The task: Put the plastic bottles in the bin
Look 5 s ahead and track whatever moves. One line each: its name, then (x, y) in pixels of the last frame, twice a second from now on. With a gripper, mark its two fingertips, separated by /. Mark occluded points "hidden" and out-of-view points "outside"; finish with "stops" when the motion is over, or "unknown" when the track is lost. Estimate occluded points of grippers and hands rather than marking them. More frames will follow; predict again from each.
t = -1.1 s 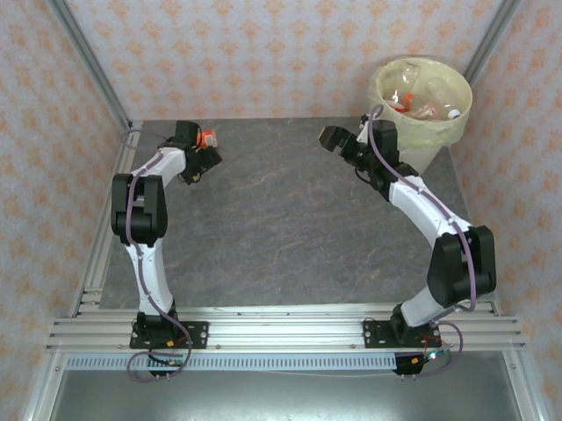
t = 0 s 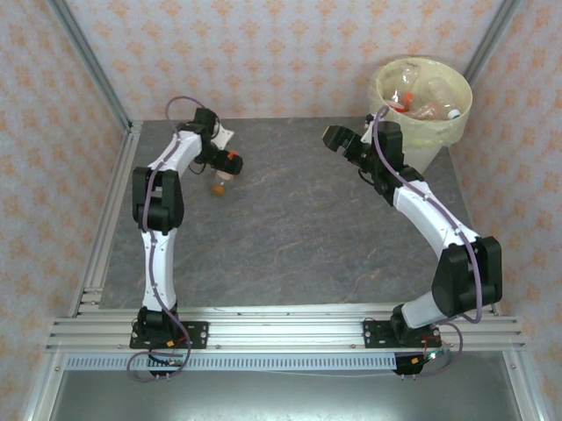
clear bottle with orange label: (226, 172) (231, 172) (230, 170) (233, 170) (255, 171) (269, 173) (279, 175) (283, 170) (351, 105) (373, 101) (395, 96)
robot's left gripper: (213, 162)/(237, 169) (223, 164)/(241, 168) (223, 161)/(241, 166) (230, 169)/(244, 168) (256, 145)/(269, 144) (281, 154)/(291, 155) (283, 152)/(293, 154) (279, 152)/(295, 154) (232, 148)/(259, 148) (185, 177)/(221, 167) (155, 194)/(189, 178)
robot's right gripper: (328, 133)/(350, 145) (328, 134)/(351, 146) (328, 135)/(352, 146) (316, 147)/(339, 155) (281, 167)/(301, 166) (268, 189)/(281, 176) (270, 190)/(278, 180) (274, 182)/(282, 175) (337, 112)/(353, 112) (412, 69)/(426, 77) (420, 77)/(441, 86)

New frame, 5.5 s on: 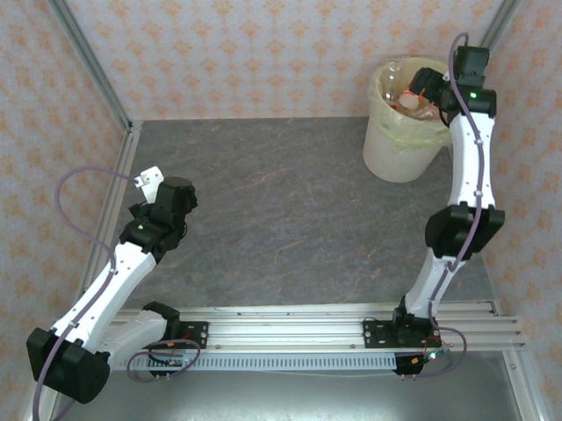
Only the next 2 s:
robot's left gripper: (143, 203)/(177, 187) (132, 214)/(163, 200) (147, 207)/(177, 197) (164, 203)/(195, 197) (162, 201)/(192, 195)
robot's right gripper: (419, 82)/(447, 95) (427, 130)/(458, 149) (401, 192)/(426, 209) (382, 191)/(410, 199) (378, 191)/(407, 197)

